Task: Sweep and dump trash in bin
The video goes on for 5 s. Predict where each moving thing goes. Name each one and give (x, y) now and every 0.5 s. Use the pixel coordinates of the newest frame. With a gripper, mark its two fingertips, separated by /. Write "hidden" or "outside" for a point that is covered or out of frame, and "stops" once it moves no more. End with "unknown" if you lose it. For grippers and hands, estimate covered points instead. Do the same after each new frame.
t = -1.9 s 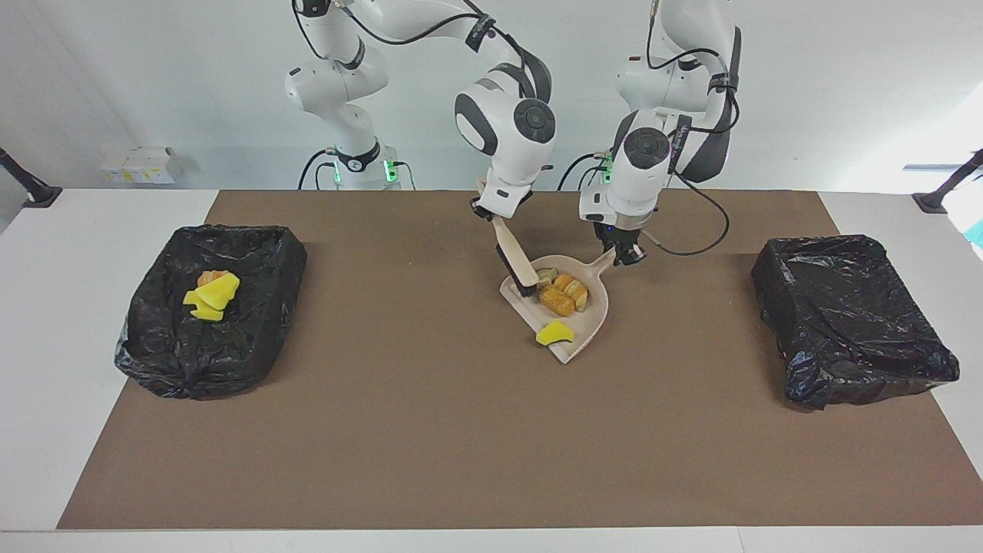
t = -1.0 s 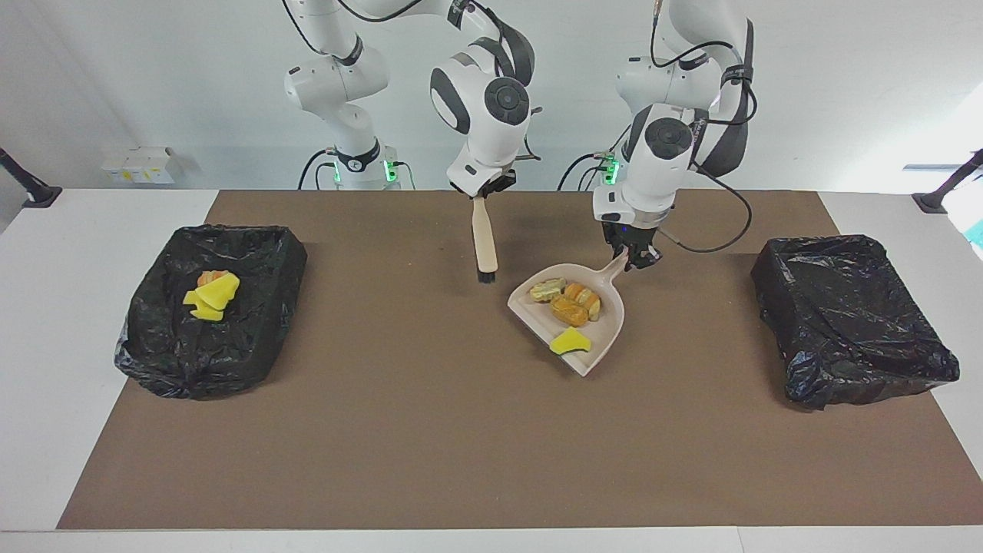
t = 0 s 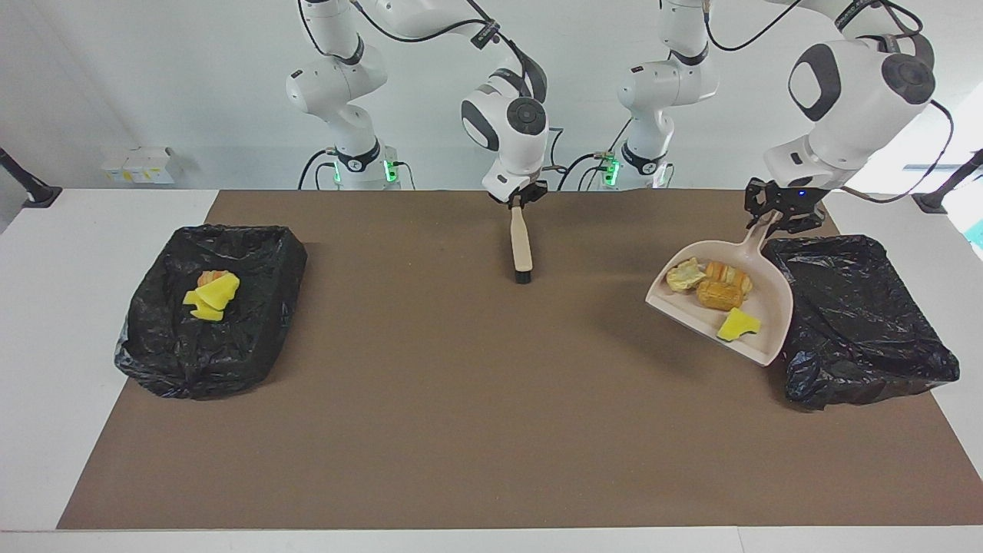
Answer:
beige dustpan: (725, 296) (768, 285) (844, 261) (912, 241) (922, 248) (932, 253) (913, 269) (855, 279) (760, 304) (677, 330) (598, 355)
yellow sponge piece: (739, 323) (782, 313) (854, 291) (911, 274) (867, 294) (854, 301) (854, 301) hidden (854, 301) stops
pale yellow food scrap: (685, 275) (726, 264) (797, 243) (852, 227) (805, 252) (796, 263) (797, 262) hidden (797, 261) stops
orange-brown nugget: (717, 293) (760, 284) (833, 262) (890, 250) (833, 306) (814, 324) stops
striped bread roll: (728, 278) (771, 269) (849, 245) (909, 230) (844, 275) (822, 295) (817, 295) hidden (816, 295) stops
robot's left gripper: (752, 226)/(767, 234) (832, 199)/(846, 207) (922, 170)/(938, 177) (979, 166)/outside outside outside outside (913, 194)/(935, 202) (744, 228)/(763, 232) (640, 253)/(657, 255) (556, 303)/(570, 304)
robot's right gripper: (510, 207)/(520, 207) (493, 202)/(530, 200) (450, 191)/(493, 188) (372, 194)/(421, 185) (325, 200)/(378, 193) (269, 205)/(325, 203) (216, 200)/(275, 203) (221, 194)/(278, 197) stops

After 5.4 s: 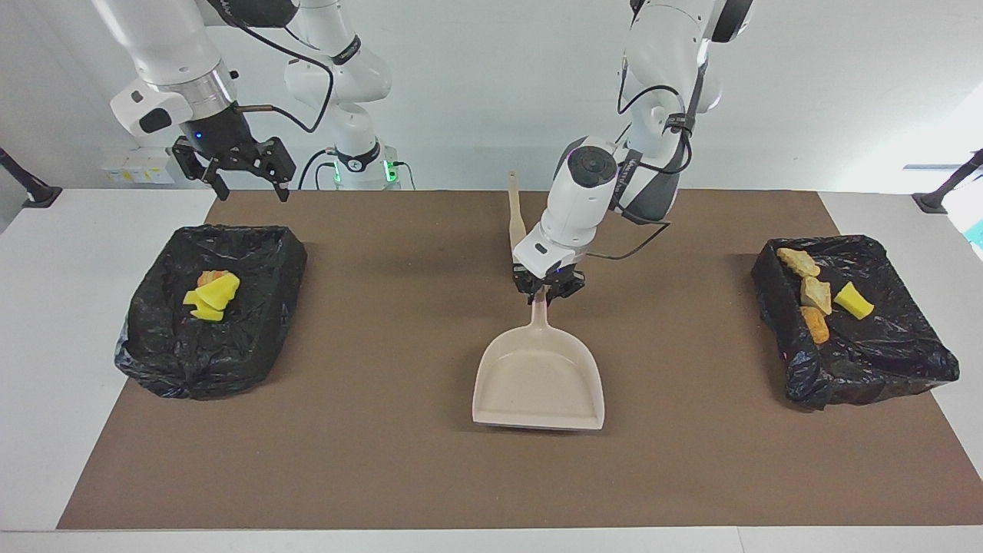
robot's left gripper: (531, 304)/(545, 305) (515, 305)/(529, 306) (513, 306)/(535, 307) (537, 300)/(578, 298) (635, 265)/(676, 257) (705, 243)/(753, 242) (751, 197)/(803, 197) (758, 164)/(813, 165) (741, 164)/(795, 166) (757, 152)/(812, 151) (760, 152)/(816, 151)

